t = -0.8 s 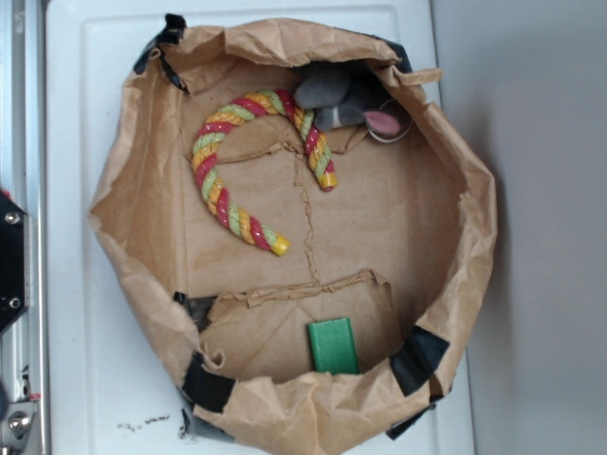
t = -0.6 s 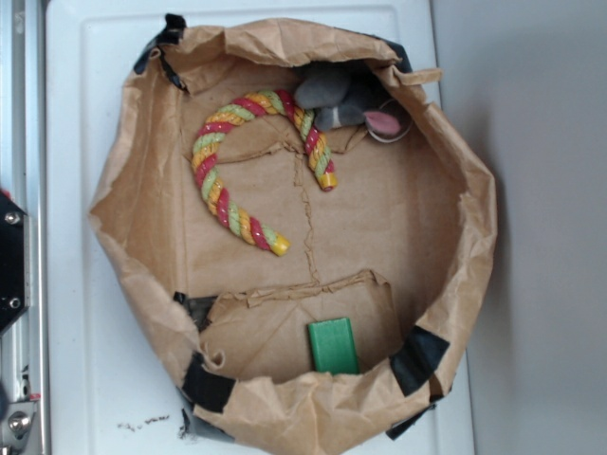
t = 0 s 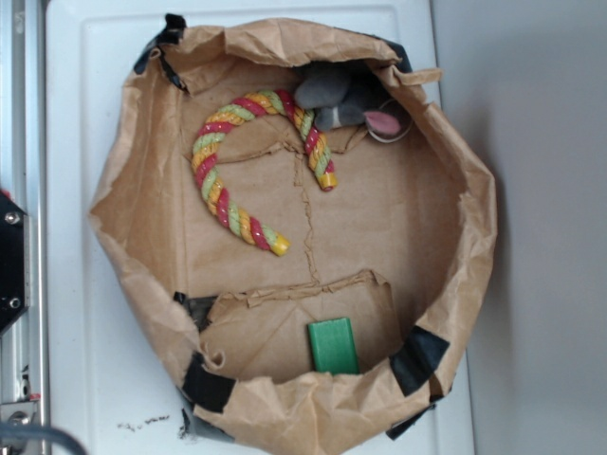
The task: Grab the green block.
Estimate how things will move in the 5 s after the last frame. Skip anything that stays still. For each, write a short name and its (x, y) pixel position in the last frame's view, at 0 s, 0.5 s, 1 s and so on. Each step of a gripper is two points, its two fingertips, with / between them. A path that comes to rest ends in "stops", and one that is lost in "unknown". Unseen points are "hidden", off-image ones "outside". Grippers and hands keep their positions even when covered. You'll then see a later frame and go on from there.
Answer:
black robot gripper: outside (71, 310)/(68, 197) (116, 318)/(126, 209) (162, 325)/(183, 220) (263, 299)/(311, 206) (332, 254)/(408, 185) (281, 241)/(362, 195) (267, 243)/(348, 202) (273, 241)/(347, 203) (274, 262)/(344, 227) (277, 292)/(345, 261)

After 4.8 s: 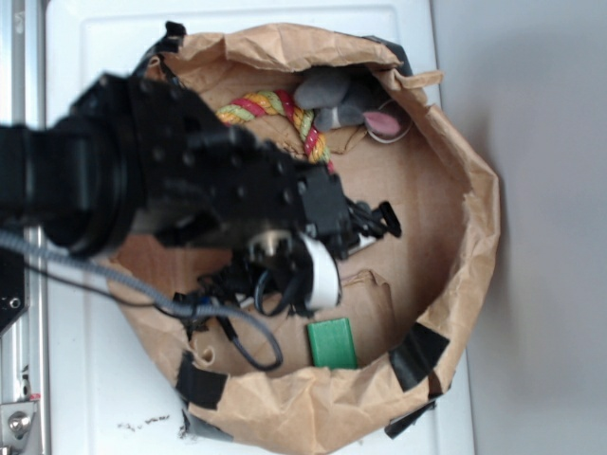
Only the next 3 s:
green block: (335, 353) (336, 354) (337, 354) (337, 355) (348, 355) (348, 316) (341, 218)
black robot gripper: (272, 282)/(341, 249) (283, 306)/(350, 278) (294, 329)/(359, 307) (305, 352)/(368, 336) (327, 355)/(370, 344) (326, 318)/(371, 309) (317, 222)/(366, 211)

